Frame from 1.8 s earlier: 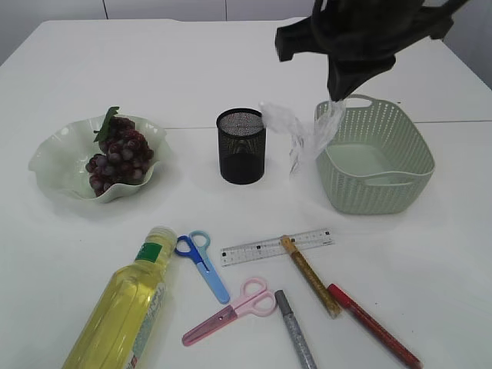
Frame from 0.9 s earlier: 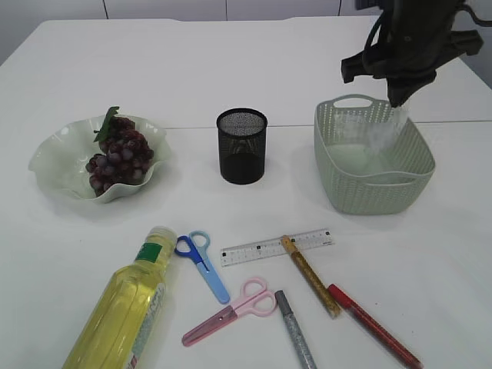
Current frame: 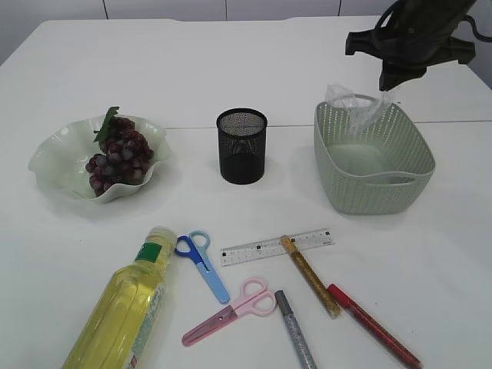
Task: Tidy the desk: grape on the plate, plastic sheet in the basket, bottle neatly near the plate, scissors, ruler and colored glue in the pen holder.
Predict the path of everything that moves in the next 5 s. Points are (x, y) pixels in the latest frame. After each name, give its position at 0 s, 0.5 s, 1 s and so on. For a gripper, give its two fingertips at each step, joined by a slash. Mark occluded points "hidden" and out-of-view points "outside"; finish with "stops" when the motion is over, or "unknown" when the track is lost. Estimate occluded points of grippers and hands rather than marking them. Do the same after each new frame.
clear plastic sheet: (360, 108) (352, 137) (372, 158) stops
robot's left gripper: outside outside outside outside outside/(41, 77) (82, 197)/(127, 198) (92, 253)/(136, 260) (103, 280)/(146, 290) (107, 291)/(150, 300) (108, 298)/(152, 307) (110, 309)/(149, 317)
robot's right gripper: (386, 84)/(386, 84) (370, 97)/(378, 97) (354, 112)/(378, 115) (355, 92)/(381, 94) (404, 81)/(436, 84) (452, 85)/(487, 91) stops

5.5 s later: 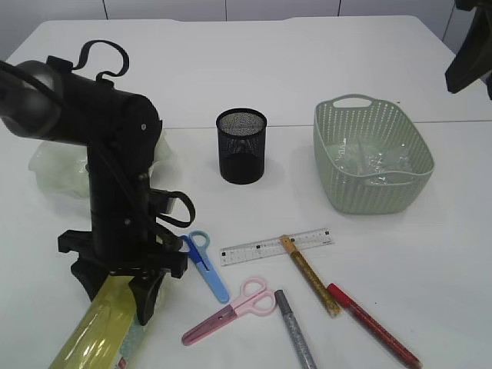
bottle of yellow drink: (116, 313) (73, 301) (21, 235) (9, 209) (10, 214) (13, 238) (13, 236) (36, 211) (57, 193) (61, 196) (65, 199)
robot's left gripper: (107, 308)/(142, 316) (73, 304)/(111, 310) (3, 222)/(46, 221) outside/(15, 172) outside outside/(16, 208) outside/(14, 206) (8, 191)/(47, 187) (41, 187)/(78, 184) (45, 190)/(81, 187) (49, 193)/(85, 189)
robot's right gripper: (452, 82)/(487, 88) (452, 82)/(487, 88) (452, 82)/(487, 88) (453, 83)/(487, 89) (456, 83)/(490, 88) (460, 83)/outside (465, 83)/outside (472, 83)/outside (481, 82)/outside (485, 82)/outside (490, 82)/outside

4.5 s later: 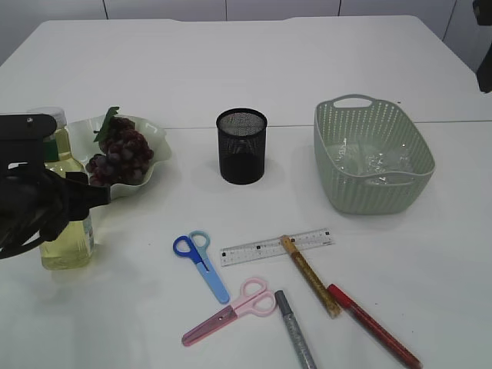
bottle of yellow drink: (61, 196) (65, 199) (69, 191) (75, 184) (79, 184) (84, 186) (90, 191) (95, 195) (98, 199) stops
robot's left gripper: (45, 190)/(81, 187) (49, 193)/(85, 190) (54, 186)/(89, 183) (59, 181)/(94, 179) (63, 183)/(100, 180) (77, 187)/(115, 184) (83, 188)/(123, 188) (79, 205)/(122, 206) (83, 207)/(126, 208) stops

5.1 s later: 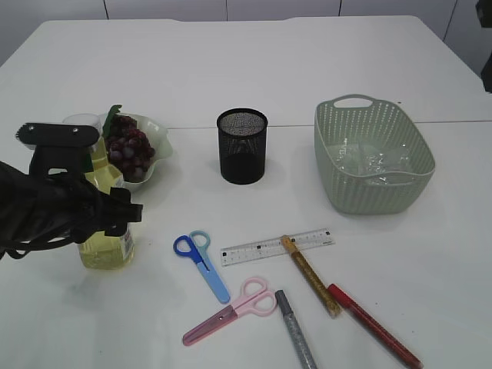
robot's left gripper: (83, 208)/(127, 209) (85, 194)/(129, 195) (82, 180)/(127, 183) (70, 151)/(117, 153) (22, 142)/(74, 142) outside/(10, 160) outside outside/(18, 291) outside/(38, 305) (29, 308)/(70, 317) (128, 328)/(163, 353)
robot's right gripper: (490, 82)/outside (490, 82)/outside (490, 82)/outside (490, 82)/outside (490, 82)/outside (490, 82)/outside (490, 83)/outside (488, 83)/outside (483, 84)/outside (470, 101)/outside (470, 102)/outside

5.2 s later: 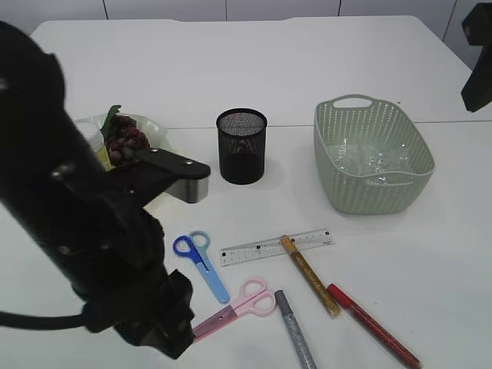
pink scissors: (233, 311) (233, 311) (233, 311) (233, 311) (233, 311) (233, 311) (233, 312) (236, 313) (242, 317) (264, 341) (278, 356)
silver glitter glue pen: (297, 334) (297, 334) (297, 334) (297, 334) (297, 334) (297, 334) (297, 334) (298, 333) (303, 333) (313, 334) (319, 334)
robot's left gripper: (147, 317)/(179, 347) (203, 280)/(229, 306) (208, 304)/(229, 332) (216, 306)/(236, 333) (219, 305)/(239, 332) (221, 306)/(239, 329) (221, 311)/(238, 333) (223, 314)/(238, 335) (234, 319)/(239, 326) (236, 328)/(239, 332) (233, 334)/(233, 334)
robot's right gripper: (470, 102)/outside (472, 101)/outside (473, 101)/outside (477, 101)/outside (477, 101)/outside (477, 101)/outside (477, 101)/outside (480, 101)/outside stops

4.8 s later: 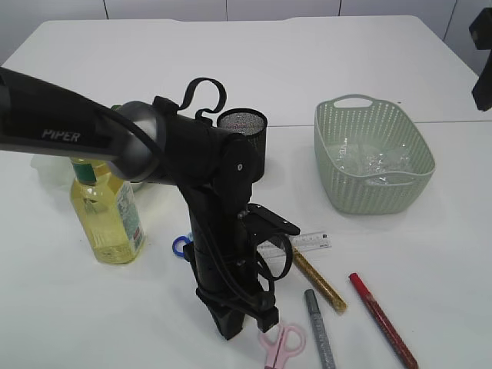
pink scissors: (278, 357) (278, 356) (278, 356) (277, 356) (276, 356) (272, 353) (267, 349) (263, 345) (261, 344) stops
robot's left gripper: (234, 333)/(234, 333) (235, 318)/(235, 318) (258, 348)/(281, 364) (265, 354)/outside (263, 365)/outside (261, 367)/outside (248, 346)/(271, 359) (251, 346)/(270, 355) (252, 354)/(265, 360) stops

